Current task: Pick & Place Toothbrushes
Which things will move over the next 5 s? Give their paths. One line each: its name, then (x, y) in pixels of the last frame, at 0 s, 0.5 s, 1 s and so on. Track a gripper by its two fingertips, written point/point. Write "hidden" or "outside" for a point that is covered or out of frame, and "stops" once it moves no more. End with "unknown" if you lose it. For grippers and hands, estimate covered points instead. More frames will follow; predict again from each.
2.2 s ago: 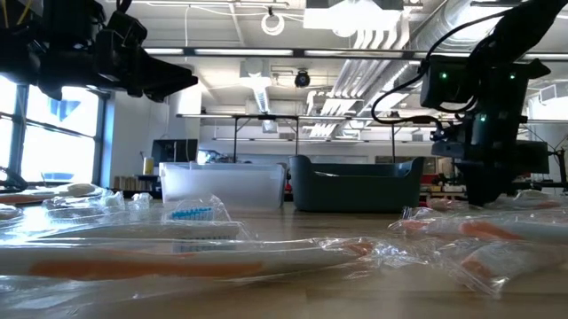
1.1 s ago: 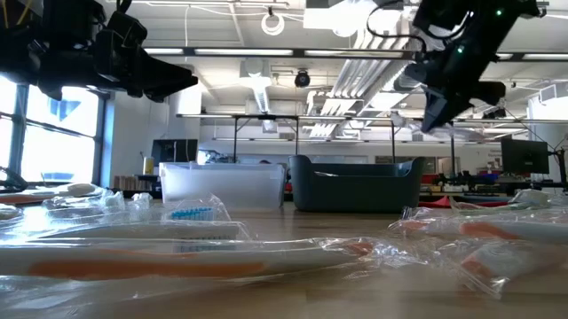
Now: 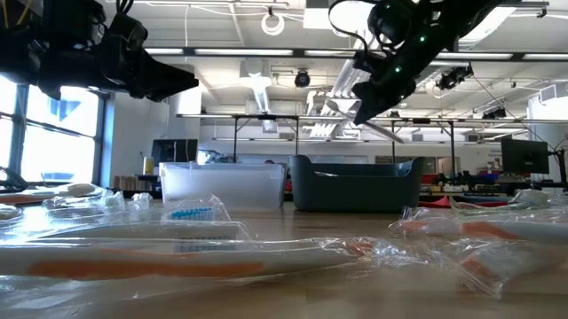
wrapped white toothbrush: (364, 122) (354, 133) (343, 144) (328, 153) (329, 154) hidden hidden hidden hidden hidden hidden
robot's right gripper: (357, 123)/(358, 122) (346, 125)/(347, 125) (338, 149)/(339, 148) (327, 157)/(327, 157) (329, 158)/(330, 157) (337, 163)/(337, 162) (332, 163)/(332, 160) (323, 122)/(324, 119) (329, 56)/(332, 58) (337, 27)/(340, 34) (367, 13)/(367, 25)

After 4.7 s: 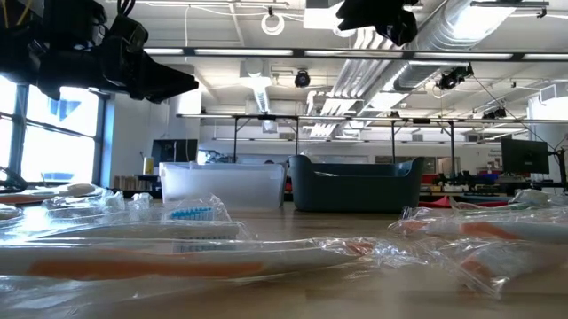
wrapped green toothbrush: (504, 206) (504, 206) (504, 206) (504, 206) (504, 206) (504, 206) (504, 206) (504, 206) (503, 206) (494, 203) (461, 174)
robot's right gripper: (338, 18)/(339, 27) (413, 43)/(413, 53) (482, 102)/(484, 104) (510, 158)/(511, 157) (503, 183)/(502, 179) (483, 201)/(481, 196) (486, 204)/(483, 202) (486, 226)/(481, 222) (482, 220)/(479, 218) (478, 215)/(476, 214) (421, 173)/(420, 172)

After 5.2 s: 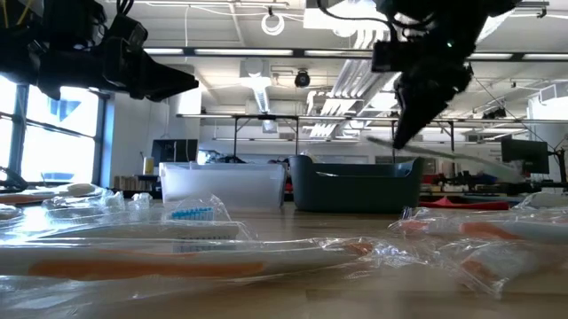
wrapped green toothbrush: (444, 157) (355, 100) (335, 122) (338, 149) (345, 166) hidden hidden hidden hidden hidden hidden
robot's right gripper: (396, 147)/(396, 147) (316, 71)/(317, 72) (306, 93)/(308, 93) (310, 142)/(312, 141) (325, 159)/(327, 159) (324, 160)/(329, 160) (319, 124)/(325, 127) (370, 93)/(374, 104) (486, 123)/(488, 128) (537, 125)/(539, 127) outside

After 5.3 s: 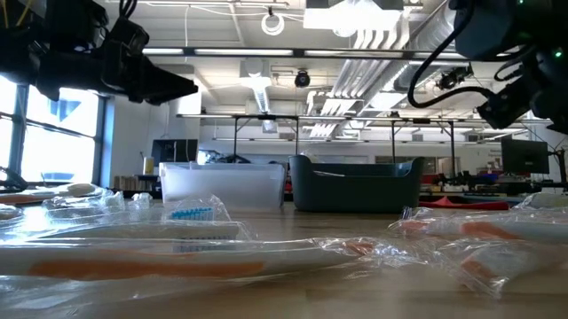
wrapped red and white toothbrush: (557, 201) (557, 201) (557, 201) (557, 201) (559, 204) (558, 186) (524, 139) (440, 95) (366, 71) (346, 77) (345, 107)
robot's right gripper: outside outside outside outside outside outside (520, 140)/(520, 140) (411, 89)/(411, 89) (352, 58)/(353, 59) (340, 64)/(341, 64) (337, 101)/(338, 101)

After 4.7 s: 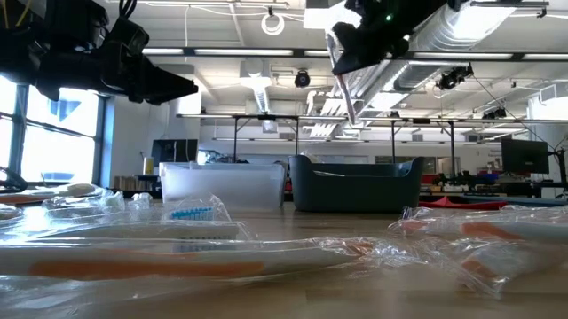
wrapped red and white toothbrush: (343, 82) (346, 120) (344, 138) (344, 149) hidden hidden hidden hidden hidden hidden hidden
robot's right gripper: (335, 74)/(336, 74) (338, 110)/(339, 110) (340, 138)/(341, 137) (340, 149)/(340, 149) (345, 157)/(346, 156) (343, 158)/(345, 157) (335, 157)/(338, 157) (333, 130)/(337, 130) (349, 99)/(354, 105) (421, 115)/(430, 122) (464, 123)/(476, 128)

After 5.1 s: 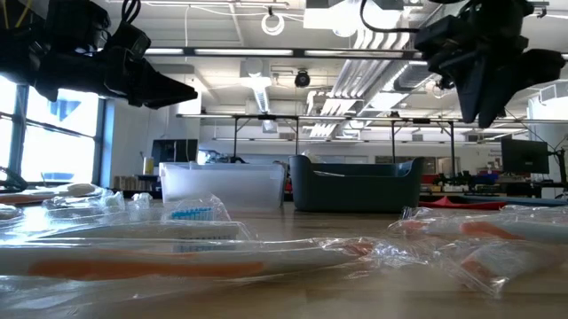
wrapped pale toothbrush: (545, 214) (545, 214) (545, 214) (545, 214) (545, 214) (545, 214) (545, 214) (545, 214) (543, 213) (505, 180) (445, 124)
robot's right gripper: (471, 124)/(484, 127) (501, 133)/(517, 135) (561, 169)/outside outside outside outside outside outside outside outside (461, 145)/(462, 146)

